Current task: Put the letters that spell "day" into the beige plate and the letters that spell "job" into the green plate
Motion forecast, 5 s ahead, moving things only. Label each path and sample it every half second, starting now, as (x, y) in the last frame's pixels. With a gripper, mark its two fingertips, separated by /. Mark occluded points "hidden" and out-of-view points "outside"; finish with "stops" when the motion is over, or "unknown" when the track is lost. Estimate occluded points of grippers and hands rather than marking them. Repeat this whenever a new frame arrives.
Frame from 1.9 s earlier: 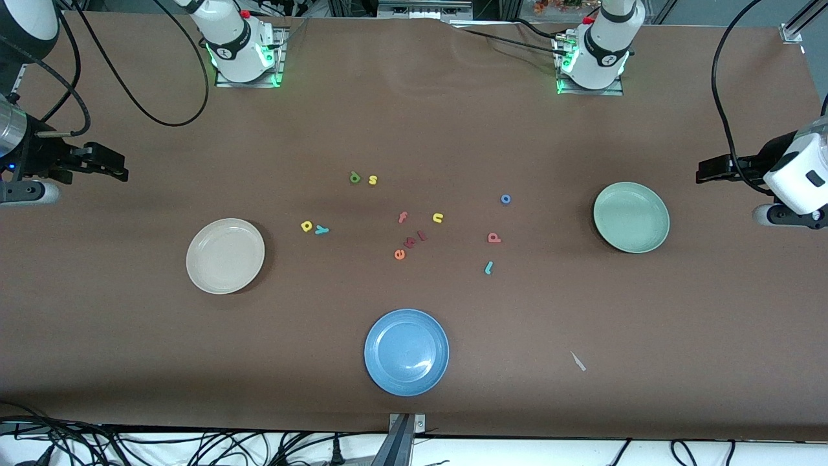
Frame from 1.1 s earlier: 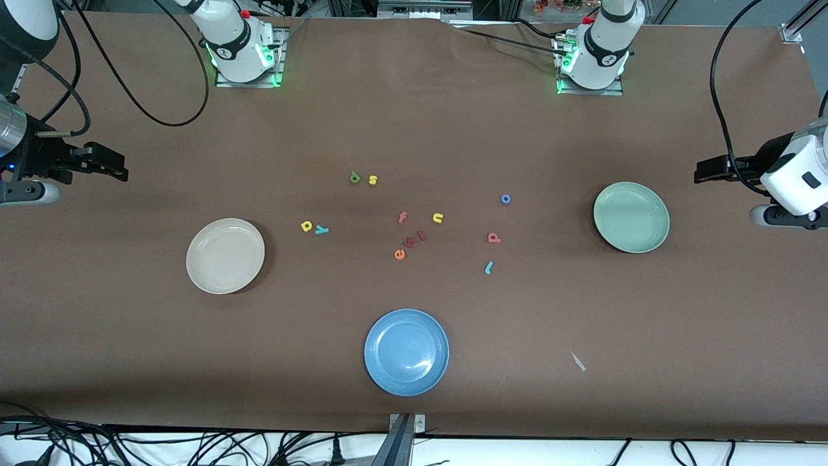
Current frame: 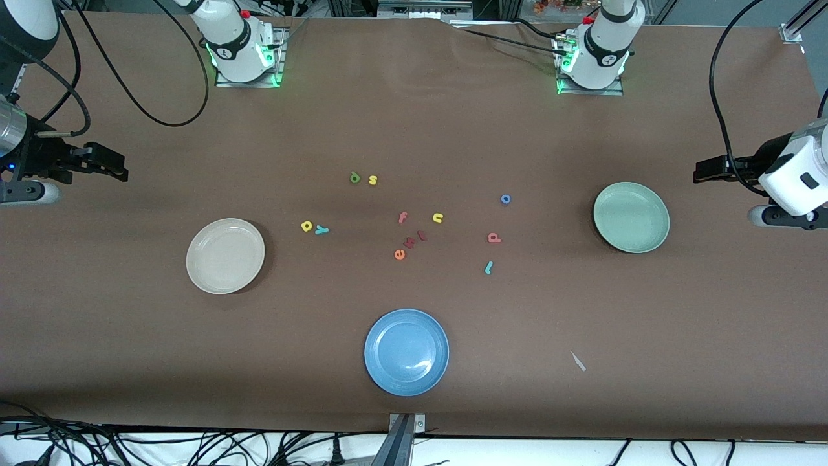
robot's left gripper: (696, 177)/(747, 179) (696, 177)/(747, 179) (692, 177)/(743, 179) (682, 177)/(732, 178) (681, 177)/(731, 179) (657, 185)/(703, 187) (572, 197)/(616, 192) (518, 202)/(555, 195) (496, 203)/(528, 197) (491, 200)/(516, 195) (499, 200)/(507, 198)
robot's right gripper: (74, 179)/(125, 177) (74, 179)/(125, 177) (74, 179)/(124, 177) (69, 180)/(119, 178) (63, 180)/(113, 179) (67, 181)/(116, 180) (93, 186)/(141, 182) (166, 212)/(211, 205) (224, 225)/(265, 223) (251, 221)/(287, 220) (264, 221)/(298, 223)

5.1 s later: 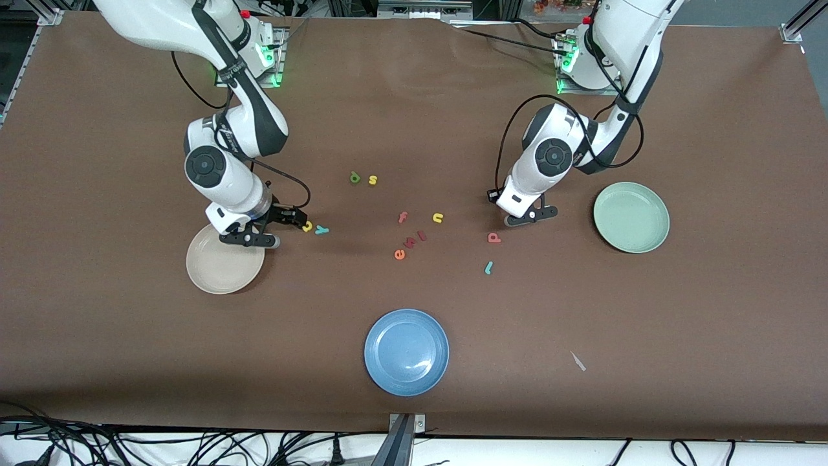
robot's left gripper: (499, 200)/(507, 198) (542, 197)/(551, 195) (621, 197)/(631, 197) (610, 201)/(630, 202) (565, 202)/(601, 200) (491, 223)/(522, 215) (477, 235)/(507, 226) (476, 243)/(503, 232) (477, 241)/(496, 234) (483, 240)/(491, 237) (496, 239)/(505, 235)
robot's right gripper: (266, 223)/(299, 225) (279, 227)/(310, 231) (283, 227)/(314, 231) (281, 228)/(313, 232) (282, 227)/(313, 231) (283, 227)/(314, 232) (285, 228)/(313, 232) (289, 229)/(310, 232) (292, 227)/(314, 232) (295, 226)/(316, 231) (300, 227)/(313, 230)

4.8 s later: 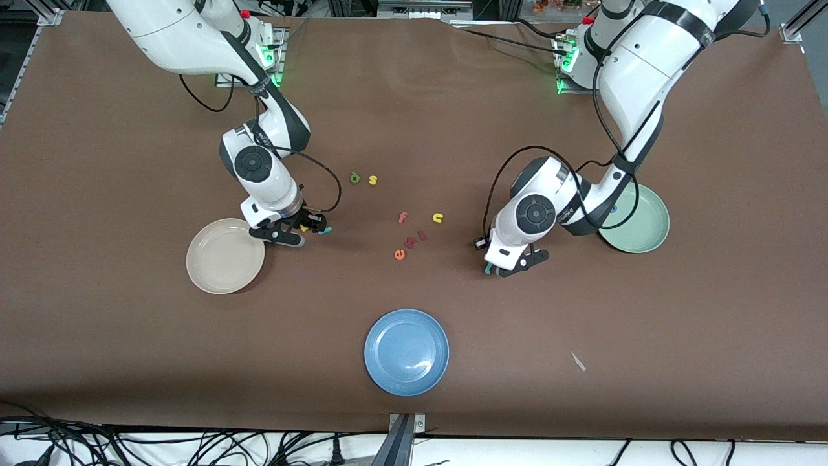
yellow letter: (305, 228) (305, 228) (264, 229) (234, 232) (226, 234) hidden (226, 234) (226, 234) (226, 234) hidden hidden
robot's left gripper: (487, 241)/(495, 238) (533, 223)/(542, 221) (622, 206)/(633, 206) (641, 210)/(651, 210) (625, 209)/(656, 212) (531, 233)/(567, 227) (485, 261)/(516, 253) (473, 270)/(500, 262) (483, 270)/(488, 269) (517, 257)/(522, 256) (617, 201)/(622, 202)
robot's right gripper: (297, 227)/(315, 230) (300, 228)/(313, 230) (263, 227)/(277, 228) (220, 231)/(234, 230) (219, 230)/(246, 229) (272, 225)/(299, 229) (309, 229)/(334, 234) (314, 228)/(339, 233) (317, 228)/(335, 232) (320, 230)/(332, 232) (289, 234)/(302, 235)

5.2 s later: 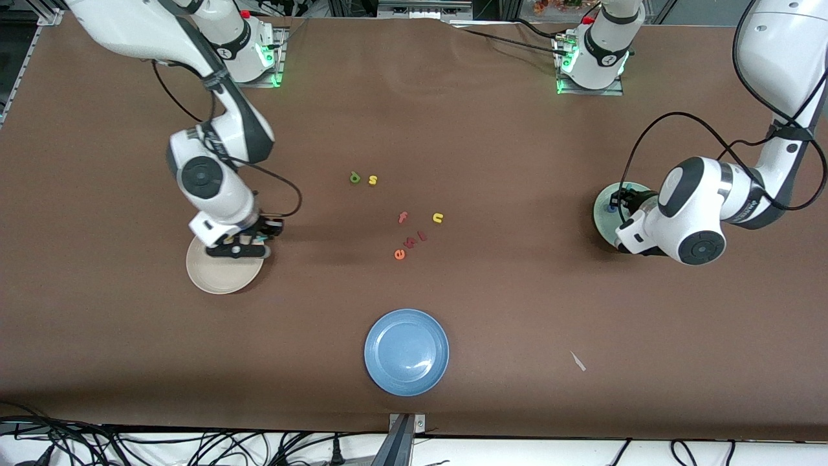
robot's left gripper: (624, 192)/(629, 192) (632, 187)/(637, 187) (629, 194)/(651, 196) (672, 184)/(717, 185) (719, 173)/(774, 171) (738, 180)/(794, 176) (730, 190)/(782, 187) (725, 200)/(776, 198) (704, 206)/(754, 206) (700, 202)/(749, 203) (700, 196)/(749, 198)
robot's right gripper: (257, 236)/(271, 236) (215, 238)/(237, 236) (231, 233)/(257, 234) (282, 213)/(307, 218) (324, 186)/(347, 195) (339, 170)/(360, 180) (342, 167)/(362, 177) (342, 172)/(362, 181) (347, 176)/(359, 181) (336, 184)/(345, 188) (267, 215)/(278, 216)

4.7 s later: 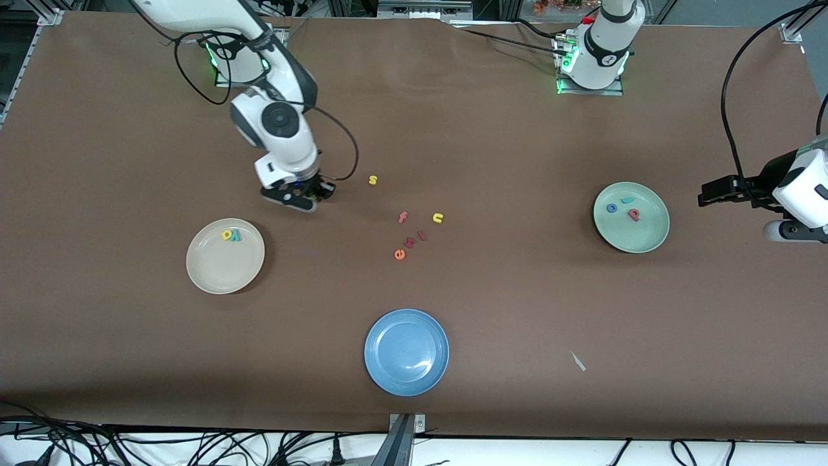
robot's right gripper: (307, 197)/(317, 200) (245, 226)/(256, 226) (224, 242)/(236, 242) (212, 243)/(246, 244) (190, 228)/(230, 231) (163, 193)/(208, 195) (94, 185)/(140, 184) (98, 185)/(144, 182) (103, 184)/(148, 181) (97, 184)/(144, 182) (89, 185)/(138, 183)

